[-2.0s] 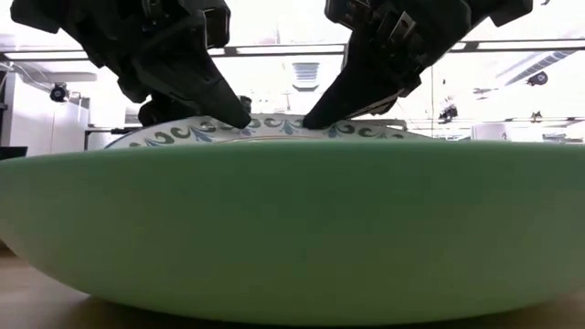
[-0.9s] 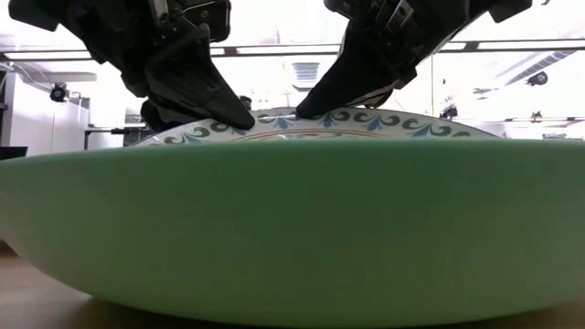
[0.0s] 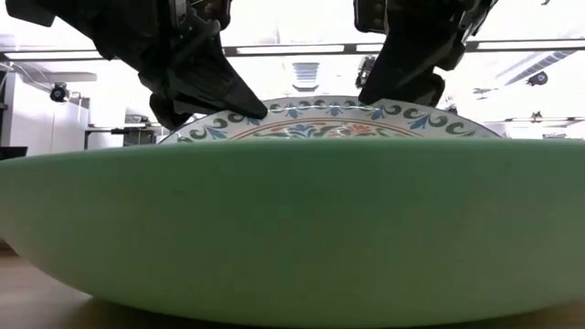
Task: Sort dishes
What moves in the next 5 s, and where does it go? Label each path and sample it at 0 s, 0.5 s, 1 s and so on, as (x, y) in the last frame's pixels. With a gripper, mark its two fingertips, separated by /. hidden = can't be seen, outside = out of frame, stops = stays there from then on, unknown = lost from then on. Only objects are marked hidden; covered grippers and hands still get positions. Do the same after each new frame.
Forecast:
white floral patterned plate: (329, 164) (334, 161) (315, 165) (283, 131) (248, 97) (197, 68) (110, 77) (79, 126) (63, 159) hidden hidden
left gripper: (264, 115)/(246, 124) (271, 102)/(254, 111) (271, 100)/(256, 108) (266, 71)/(253, 79) (253, 45)/(243, 53) (204, 30)/(199, 37) (125, 49)/(123, 55) (99, 100)/(97, 106) (91, 136)/(89, 143) (82, 162)/(80, 169) (73, 186)/(71, 195)
right gripper: (361, 101)/(376, 117) (355, 124)/(370, 128) (317, 131)/(335, 133) (297, 92)/(312, 96) (277, 57)/(290, 65) (260, 36)/(271, 50) (263, 36)/(271, 58) (267, 42)/(274, 64) (269, 50)/(276, 70) (270, 51)/(277, 73) (270, 51)/(278, 75)

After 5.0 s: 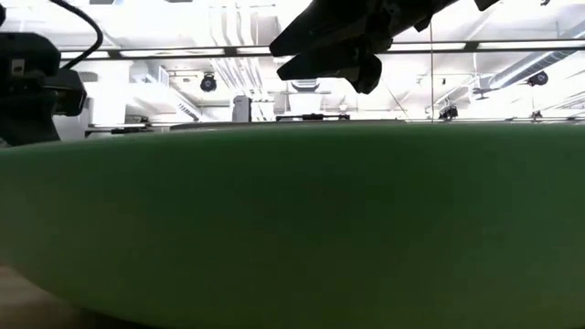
green plate: (325, 226) (327, 224) (327, 224) (327, 224) (327, 224) (327, 224) (327, 224) (327, 224) (327, 224) (326, 175) (312, 127)
left gripper: (73, 186)/(71, 195) (62, 198)/(60, 208) (58, 202)/(56, 214) (54, 201)/(52, 218) (47, 195)/(39, 213) (44, 188)/(29, 202) (43, 172)/(27, 181) (104, 96)/(94, 97) (141, 70)/(127, 67) (147, 57)/(129, 63) outside
right gripper: (270, 51)/(278, 75) (269, 49)/(277, 75) (269, 48)/(277, 75) (269, 49)/(278, 75) (281, 32)/(286, 45) (297, 19)/(301, 24) outside (372, 102)/(378, 105) (385, 134)/(393, 139) outside outside

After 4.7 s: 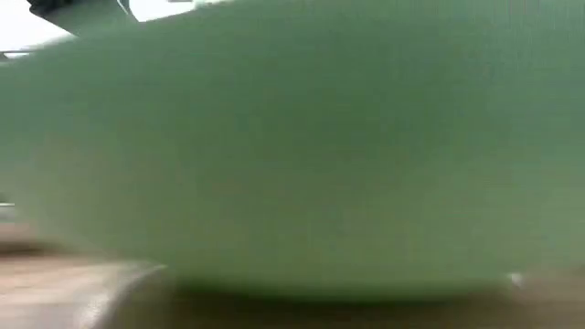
green plate: (324, 142) (304, 118) (284, 94) (264, 70) (250, 41) (247, 7) (273, 42) (319, 48) (321, 45) (312, 42) (276, 37)
left gripper: (148, 44)/(130, 55) outside outside outside outside outside (250, 5)/(243, 9) (290, 15)/(282, 18) (290, 15)/(282, 19) (283, 11)/(276, 15) outside
right gripper: outside outside outside (308, 3)/(314, 8) (301, 3)/(309, 10) (298, 1)/(309, 13) (367, 9)/(371, 15) (406, 65)/(409, 70) outside (539, 97)/(543, 105) (458, 88)/(461, 96)

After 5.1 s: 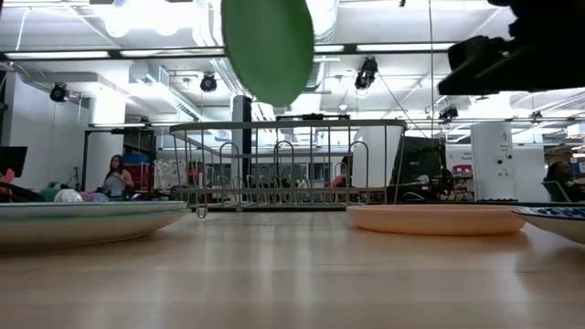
green plate: (268, 37) (219, 97) (218, 94) (219, 104) (218, 113) (222, 118) (223, 120) (224, 122) (225, 125) (221, 131) (220, 143)
wire dish rack: (288, 165) (288, 165) (288, 165) (288, 165) (288, 165) (288, 165) (288, 165) (288, 165) (288, 165) (281, 165) (256, 162)
left gripper: outside (214, 59)/(209, 58) (212, 56)/(207, 54) (213, 67)/(208, 65) (212, 78)/(207, 76) (213, 82)/(208, 80) (214, 86)/(208, 84) (215, 89)/(207, 86) (220, 99)/(203, 93) (219, 108)/(195, 99) (213, 112)/(189, 105)
right gripper: (438, 86)/(441, 93) (416, 100)/(420, 105) (397, 109)/(399, 114) (382, 81)/(384, 86) (375, 73)/(378, 80) (376, 80)/(379, 85) (378, 86)/(381, 91) stops

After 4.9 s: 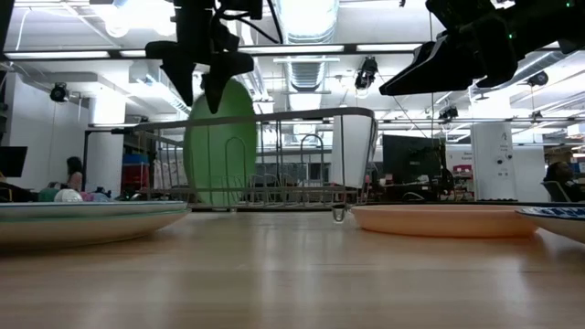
left gripper: (214, 113)/(190, 106) (206, 104)/(182, 97) (207, 86)/(183, 81) (219, 57)/(196, 58) (224, 36)/(202, 41) (218, 23)/(198, 31) (197, 21)/(182, 29) (154, 51)/(144, 56) (132, 75)/(124, 79) (133, 83)/(124, 88) outside
right gripper: (379, 89)/(382, 94) (378, 78)/(381, 83) (370, 87)/(373, 92) (355, 117)/(359, 122) (350, 140)/(353, 144) (363, 157)/(368, 161) (403, 172)/(407, 171) (457, 162)/(448, 140) (521, 171)/(497, 131) (561, 187)/(528, 139) outside

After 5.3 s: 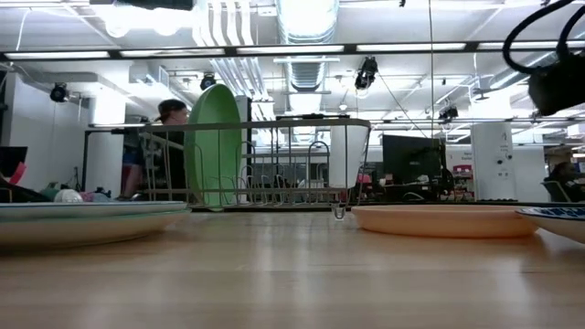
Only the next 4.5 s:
dark blue patterned plate: (583, 224) (583, 224) (583, 224) (580, 225) (578, 220) (580, 154) (580, 14) (507, 90) (416, 38) (397, 22)
right gripper: outside outside outside outside (583, 238)/(583, 256) (582, 258)/(583, 272) outside (505, 32)/(516, 38) outside outside

